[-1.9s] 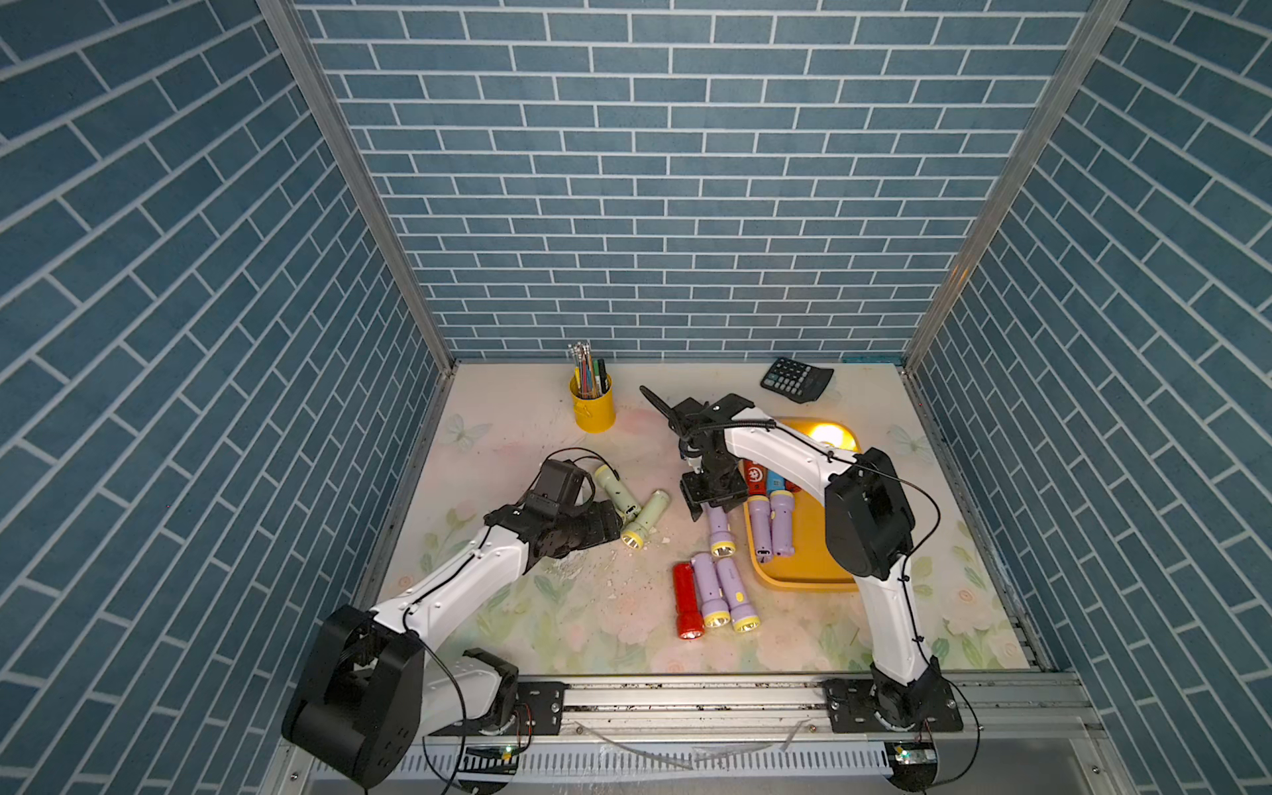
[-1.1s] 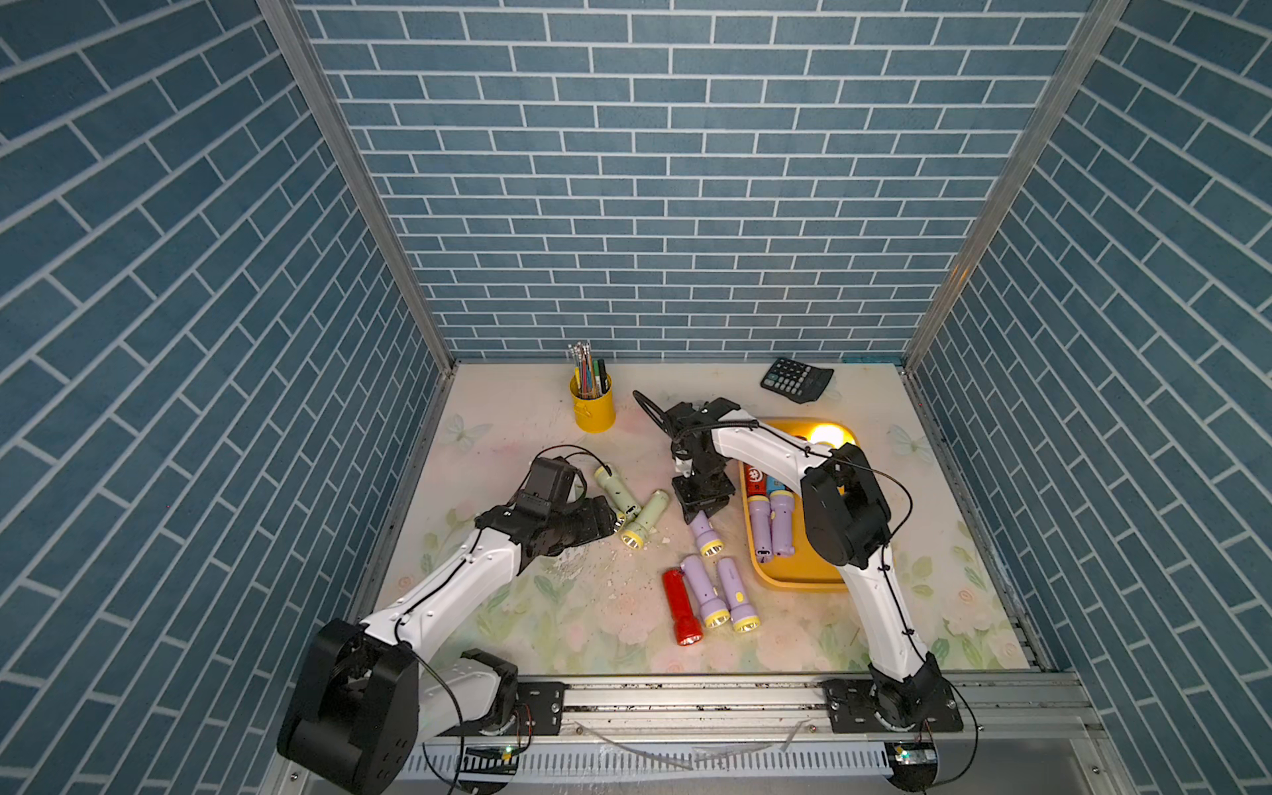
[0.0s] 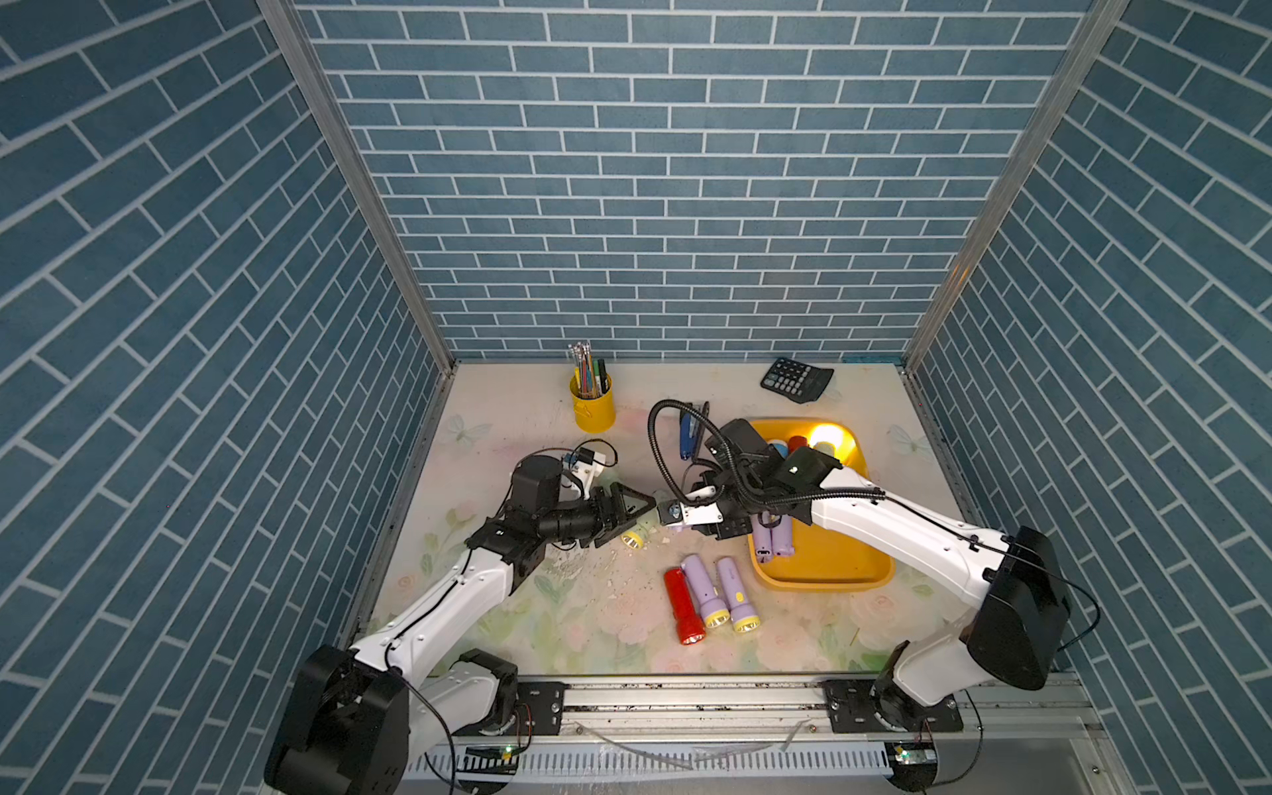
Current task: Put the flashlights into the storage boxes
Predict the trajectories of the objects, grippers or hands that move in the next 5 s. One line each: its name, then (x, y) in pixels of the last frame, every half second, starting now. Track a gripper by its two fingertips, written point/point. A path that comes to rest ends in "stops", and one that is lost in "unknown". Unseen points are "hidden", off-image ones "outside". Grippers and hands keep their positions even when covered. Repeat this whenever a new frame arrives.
purple flashlight: (682, 513) (678, 513) (678, 513) (678, 513) (678, 513) (672, 507) (668, 497) (664, 480) (662, 473) (672, 472) (703, 468)
robot's left gripper: (636, 518)/(654, 502) (641, 523)/(659, 510) (658, 530)/(675, 520) (671, 522)/(685, 516) (673, 520)/(684, 516) (666, 513)/(678, 510) (656, 503)/(668, 503) (651, 480)/(666, 490) stops
robot's right gripper: (694, 526)/(689, 505) (688, 524)/(681, 503) (683, 527)/(677, 506) (682, 529)/(675, 509) (683, 528)/(677, 507) (684, 525)/(683, 487) (697, 487)/(722, 478) (690, 461)/(707, 478) (671, 457)/(685, 481) (652, 464)/(662, 482) (655, 469)/(663, 481)

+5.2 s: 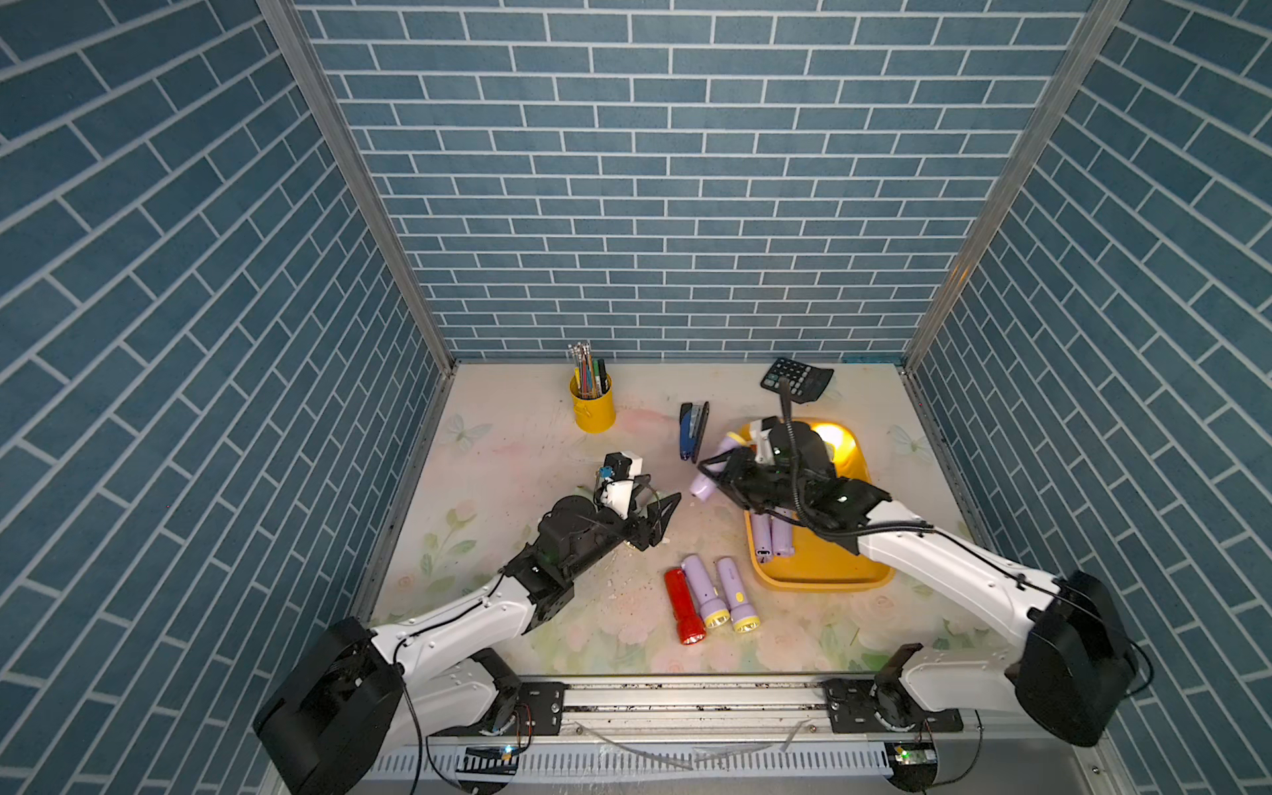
purple flashlight: (715, 467) (806, 507) (803, 521) stops
red flashlight: (682, 604) (682, 604) (682, 604) (682, 604) (682, 604) (682, 604) (682, 604) (674, 611) (671, 607) (675, 591) (694, 541)
robot's left gripper: (651, 478)/(679, 496) (646, 485)/(678, 499) (643, 485)/(675, 498) (633, 497)/(665, 509) (641, 515)/(666, 539) (675, 568)/(663, 599) (691, 585)/(670, 613) (681, 602)/(662, 626) (661, 613)/(650, 630) (678, 587)/(678, 609) (693, 523)/(708, 536)
robot's right gripper: (700, 465)/(710, 476) (805, 529)/(821, 536) (793, 521)/(815, 530) (801, 506)/(827, 513) (767, 508)/(794, 505) (783, 515)/(811, 512) (791, 525)/(819, 522) (795, 521)/(823, 519) (797, 518)/(825, 517) (788, 508)/(813, 506) (762, 499)/(785, 495)

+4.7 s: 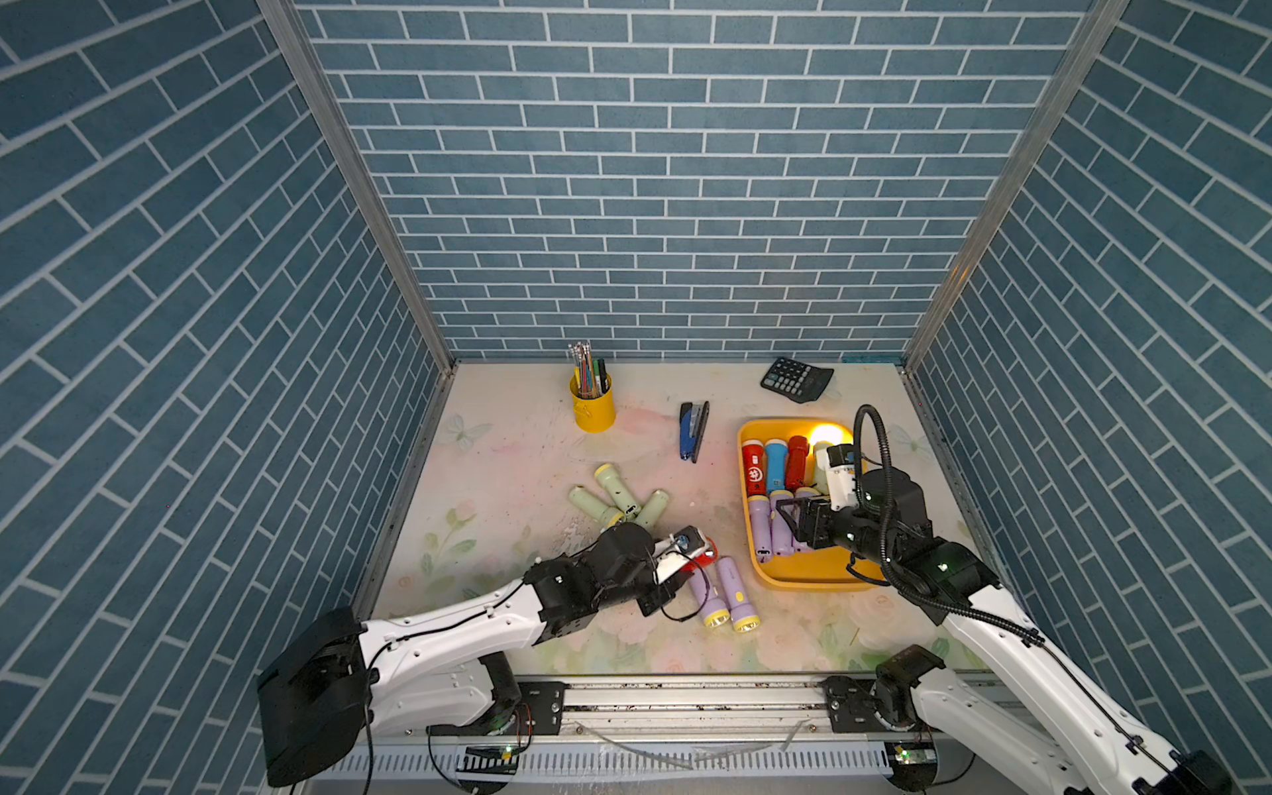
red flashlight: (686, 568) (700, 523) (708, 523) (709, 523) (766, 516) (818, 524) (830, 524) (838, 526) (849, 535) stops
robot's left gripper: (682, 556)/(691, 575) (697, 519)/(713, 531) (703, 519)/(718, 529) (705, 521)/(720, 531) (692, 512)/(723, 527) (680, 512)/(715, 526) (671, 513)/(707, 525) (663, 508)/(697, 520) (714, 515)/(721, 551) (713, 561)/(696, 589) (697, 570)/(680, 593)
robot's right gripper: (777, 504)/(801, 502) (754, 494)/(776, 491) (718, 509)/(739, 501) (699, 508)/(713, 501) (755, 487)/(773, 487) (808, 510)/(828, 516) (821, 501)/(841, 508) (819, 491)/(847, 501) (827, 479)/(855, 487) (825, 505)/(851, 514) (824, 500)/(850, 510)

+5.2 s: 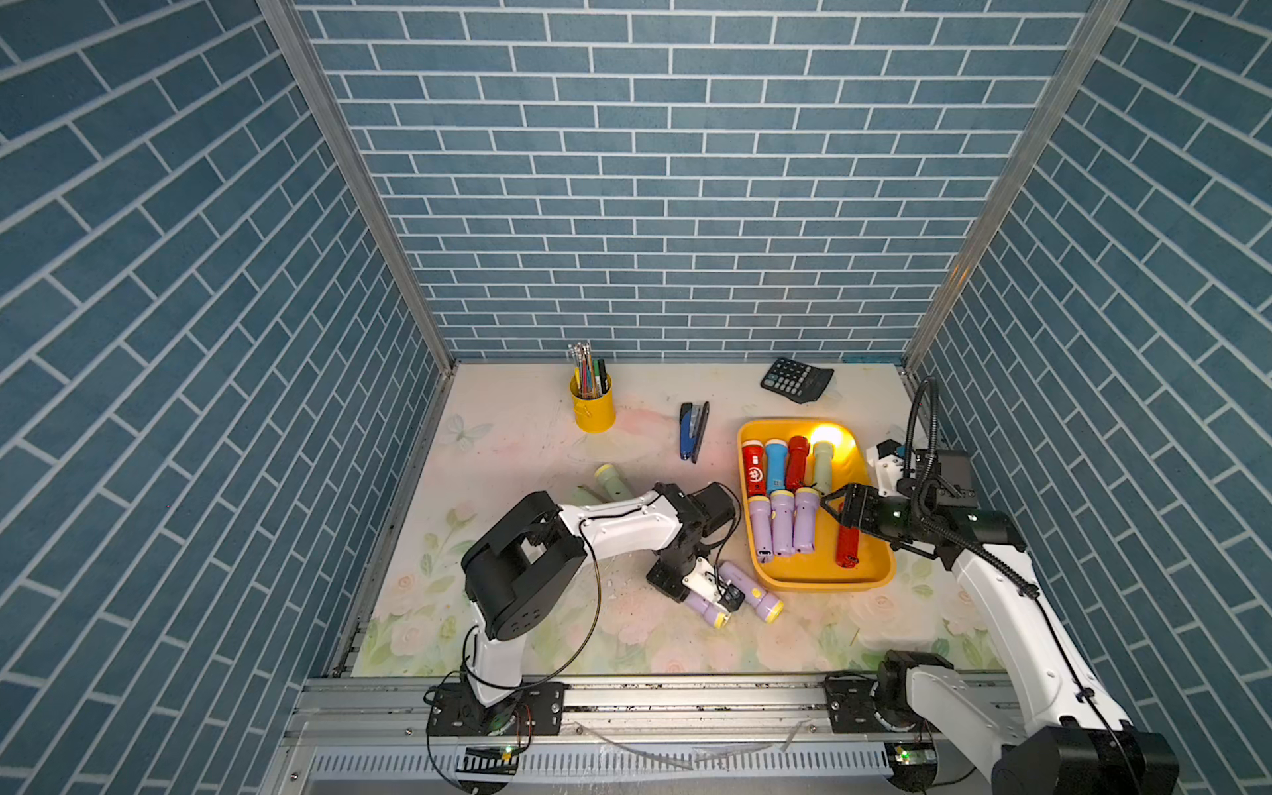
purple flashlight: (698, 600) (711, 563) (716, 506) (721, 493) (722, 496) (739, 501) hidden (710, 541) (710, 541) (733, 517) (761, 490)
robot's left gripper: (688, 585)/(677, 601) (682, 578)/(681, 601) (710, 517)/(725, 528) (725, 507)/(739, 514) (721, 510)/(735, 516) (734, 510)/(748, 519) (697, 500)/(722, 508) (617, 501)/(645, 501) (584, 514)/(614, 511) stops
robot's right gripper: (823, 501)/(848, 511) (801, 494)/(824, 500) (765, 497)/(785, 498) (732, 505)/(751, 505) (725, 495)/(732, 495) (739, 494)/(754, 495) (739, 502)/(765, 497) (727, 539)/(732, 505) (728, 549)/(721, 517) (719, 548)/(715, 531) (708, 513)/(713, 497)

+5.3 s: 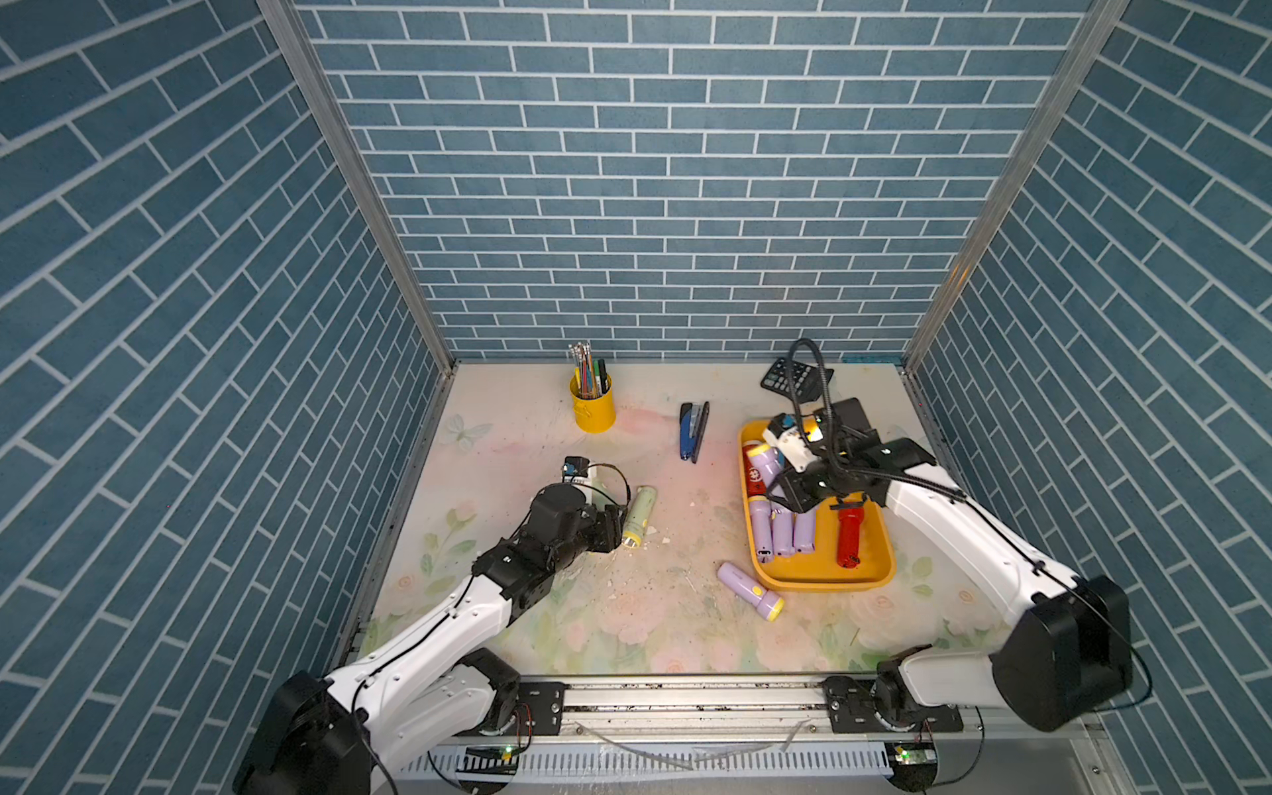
purple flashlight: (775, 475) (835, 528) (831, 536) stops
purple flashlight: (751, 590) (751, 590) (751, 590) (751, 590) (751, 590) (747, 597) (741, 546) (745, 491) (753, 481) (777, 491) (822, 505)
robot's left gripper: (598, 507)/(626, 509) (642, 508)/(663, 527) (697, 528)/(703, 563) (732, 549)/(724, 584) (736, 581)/(723, 611) (726, 596)/(719, 615) (737, 552)/(745, 572) (733, 502)/(748, 511) (747, 497)/(760, 506) (727, 494)/(752, 507) (647, 476)/(680, 484)
robot's right gripper: (767, 495)/(780, 487) (825, 540)/(841, 547) (819, 527)/(846, 540) (826, 512)/(852, 523) (825, 515)/(851, 525) (823, 515)/(846, 526) (801, 500)/(822, 506) (763, 491)/(782, 494) (737, 488)/(749, 489) (764, 490)/(777, 495) (805, 520)/(821, 526)

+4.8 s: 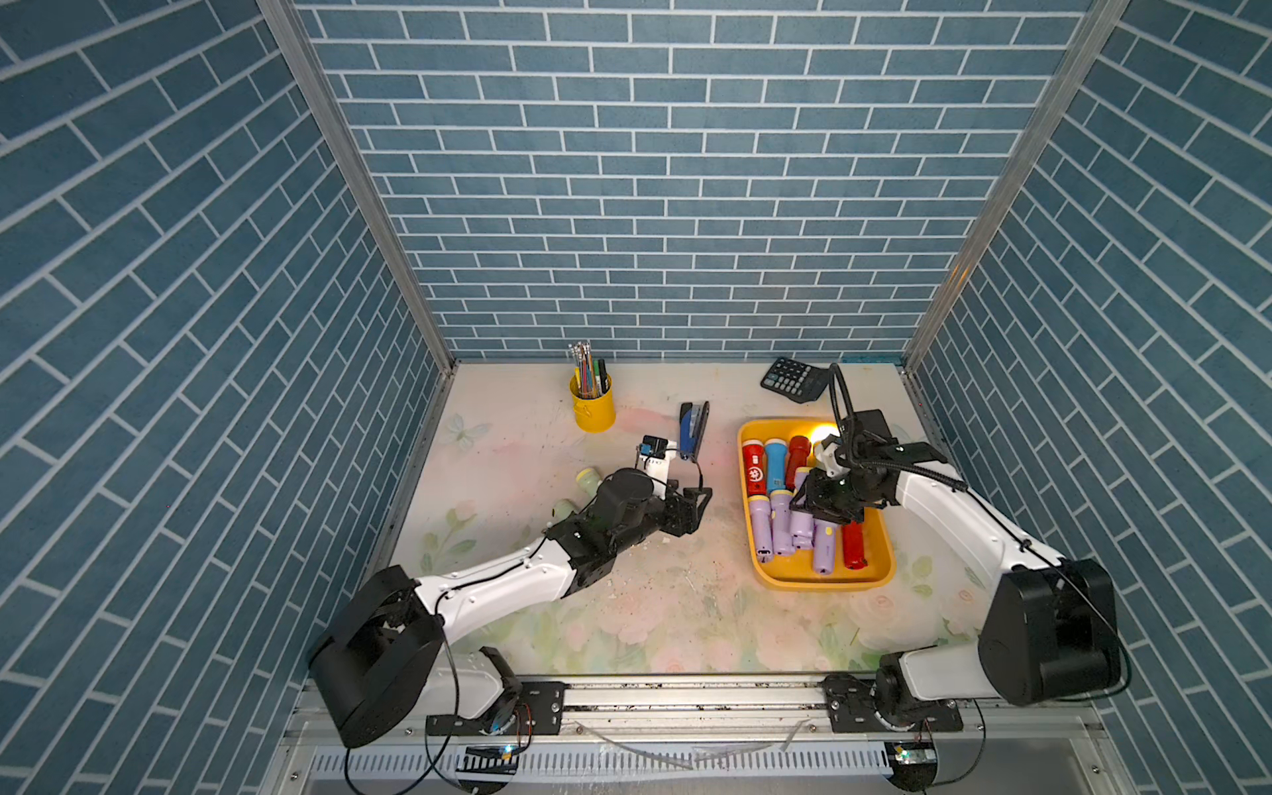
purple flashlight: (807, 503) (836, 524) (847, 551) stops
pale green flashlight: (578, 525) (578, 525) (578, 525) (578, 525) (578, 527) (582, 526) (602, 511) (622, 497) (638, 489) (656, 489) (662, 491)
robot's left gripper: (679, 483)/(710, 492) (615, 481)/(643, 495) (603, 505)/(606, 539) (567, 500)/(560, 532) (576, 514)/(568, 546) (565, 534)/(562, 556) (567, 518)/(573, 537) (611, 485)/(626, 491) (644, 491)/(657, 495) (660, 494)/(672, 499) (660, 489)/(679, 497)
robot's right gripper: (792, 507)/(808, 513) (830, 531)/(855, 538) (831, 510)/(862, 518) (821, 506)/(848, 514) (817, 511)/(843, 518) (814, 506)/(837, 512) (804, 497)/(826, 501) (735, 478)/(756, 477) (664, 472)/(689, 469) (640, 473)/(663, 470) (662, 469)/(678, 467)

